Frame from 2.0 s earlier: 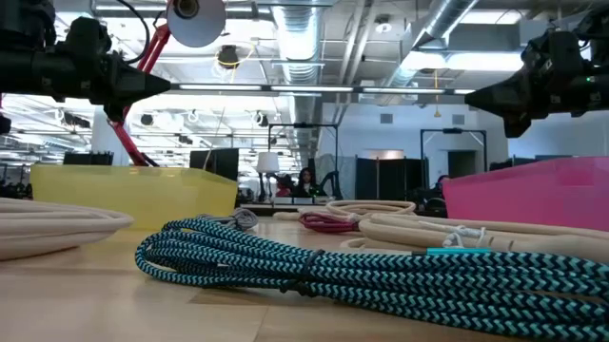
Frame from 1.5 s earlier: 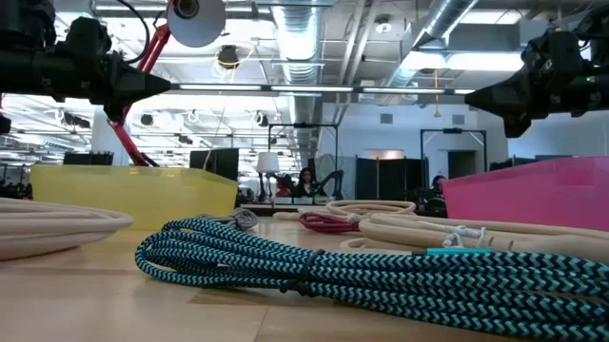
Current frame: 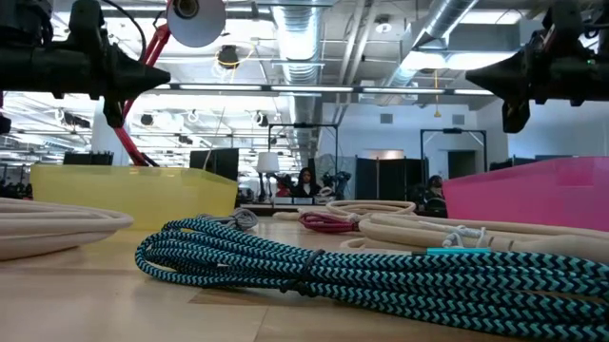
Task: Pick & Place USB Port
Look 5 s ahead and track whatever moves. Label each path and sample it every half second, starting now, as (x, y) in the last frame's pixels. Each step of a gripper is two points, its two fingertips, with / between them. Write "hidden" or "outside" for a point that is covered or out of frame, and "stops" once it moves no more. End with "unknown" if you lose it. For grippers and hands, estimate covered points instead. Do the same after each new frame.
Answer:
robot's left gripper: (170, 79)/(170, 78) (168, 65)/(168, 64) (178, 35)/(178, 35) (209, 9)/(209, 9) outside stops
robot's right gripper: (467, 74)/(467, 74) (468, 68)/(468, 68) (468, 69)/(468, 69) (466, 74)/(466, 74) (440, 74)/(440, 74) (406, 108)/(406, 108) (403, 135)/(403, 135) (398, 142)/(398, 142) (412, 165)/(412, 165) (397, 185)/(396, 185) (387, 195)/(385, 193)

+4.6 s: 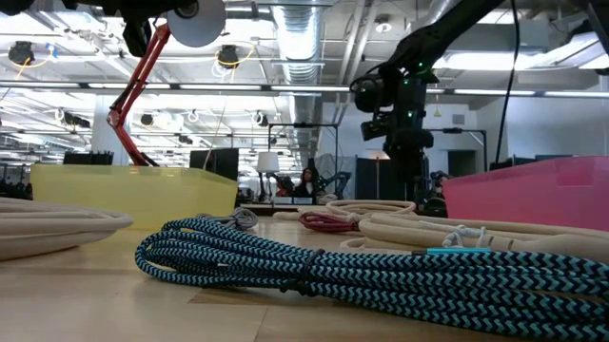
dark blue bundled cable: hidden hidden hidden hidden hidden hidden (393, 177) (397, 139) (425, 97) (463, 83) (504, 87)
robot's right gripper: (397, 189)/(395, 188) (389, 198)/(387, 196) (389, 214)/(387, 212) (388, 220)/(386, 218) (386, 220)/(385, 219) (386, 219)/(386, 219) (396, 182)/(396, 182) (401, 137)/(401, 137) (439, 94)/(439, 94) (475, 78)/(475, 78) (518, 85)/(518, 85)

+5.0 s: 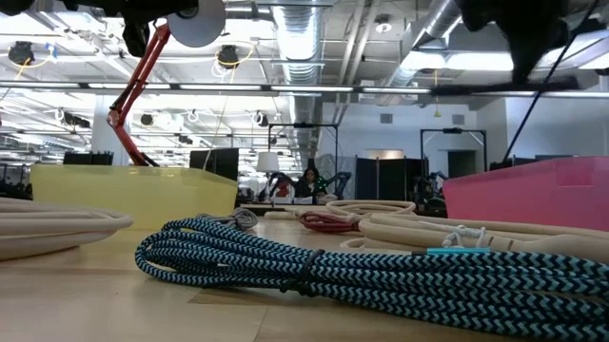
dark blue bundled cable: (504, 87) (539, 136) hidden hidden hidden hidden hidden hidden hidden hidden hidden
beige coiled cable: (367, 209) (367, 209) (367, 209) (367, 209) (367, 209) (367, 209) (367, 209) (367, 209) (366, 209) (369, 207) (335, 144)
red braided cable: (356, 223) (356, 223) (356, 223) (356, 223) (356, 223) (356, 223) (356, 223) (356, 223) (356, 223) (348, 224) (341, 225)
robot's right gripper: (518, 85)/(518, 85) (552, 135)/(552, 135) (596, 180)/(596, 180) (598, 192)/(598, 192) (586, 164)/(587, 169) (470, 91)/(471, 98) (410, 97)/(416, 104) (392, 149)/(409, 156) (388, 207)/(404, 208) (391, 213)/(393, 213) (348, 141)/(348, 141)

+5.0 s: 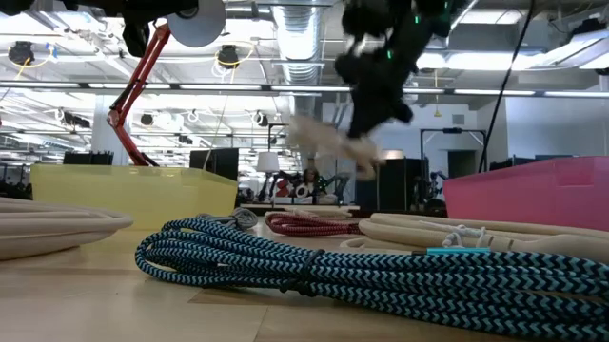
beige coiled cable: (335, 144) (285, 58) (266, 47) (248, 36) (253, 26) (257, 17) (251, 11) (245, 8) (232, 43) (217, 87) (178, 132)
robot's left gripper: (199, 1)/(199, 0) (203, 13)/(203, 6) (209, 21)/outside (209, 23)/outside (209, 23)/outside (209, 23)/outside (210, 12)/outside outside (209, 3)/(209, 1) (191, 53)/(192, 52) (163, 93)/(164, 92)
robot's right gripper: (348, 141)/(348, 141) (307, 62)/(307, 62) (277, 42)/(277, 42) (274, 36)/(274, 36) (269, 25)/(269, 25) (277, 4)/(277, 4) (264, 8)/(264, 8) (264, 13)/(264, 13) (279, 6)/(282, 16) (331, 13)/(335, 26) (358, 30)/(362, 40)

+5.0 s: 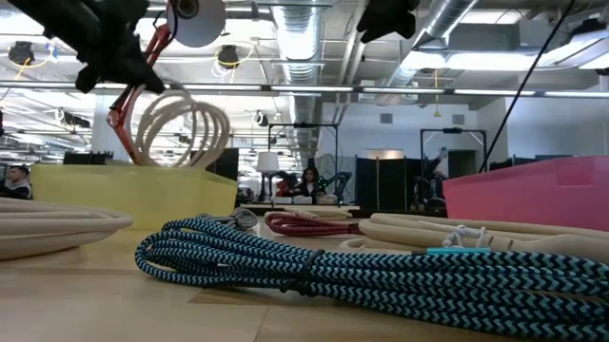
beige coiled cable: (178, 132) (152, 167) hidden hidden hidden hidden hidden hidden hidden hidden hidden
robot's left gripper: (163, 93)/(164, 92) (158, 139)/(160, 139) (167, 136)/(174, 133) (224, 72)/(228, 61) outside outside stops
robot's right gripper: (358, 30)/(362, 40) (355, 30)/(359, 38) (355, 29)/(359, 38) (344, 47)/(346, 54) (324, 129)/(326, 131) (335, 131)/(334, 139) (362, 84)/(359, 98) (352, 107)/(358, 116) (356, 163)/(363, 168) (358, 211)/(365, 212) (358, 230)/(365, 227)

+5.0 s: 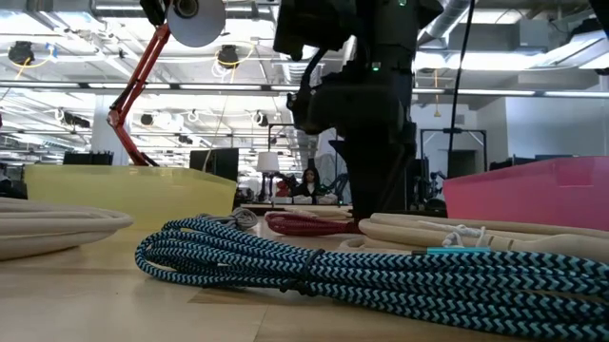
red braided cable: (341, 225) (355, 224) (384, 179) (435, 98) (506, 105) (556, 160) (562, 171) hidden hidden hidden hidden
robot's right gripper: (359, 230)/(366, 227) (375, 247)/(376, 246) (363, 170)/(363, 170) (433, 95)/(433, 95) (506, 106)/(506, 106) (570, 166)/(570, 166) (575, 180)/(575, 180) (572, 181)/(578, 179) (522, 144)/(528, 146) (394, 72)/(400, 79) (396, 60)/(402, 71)

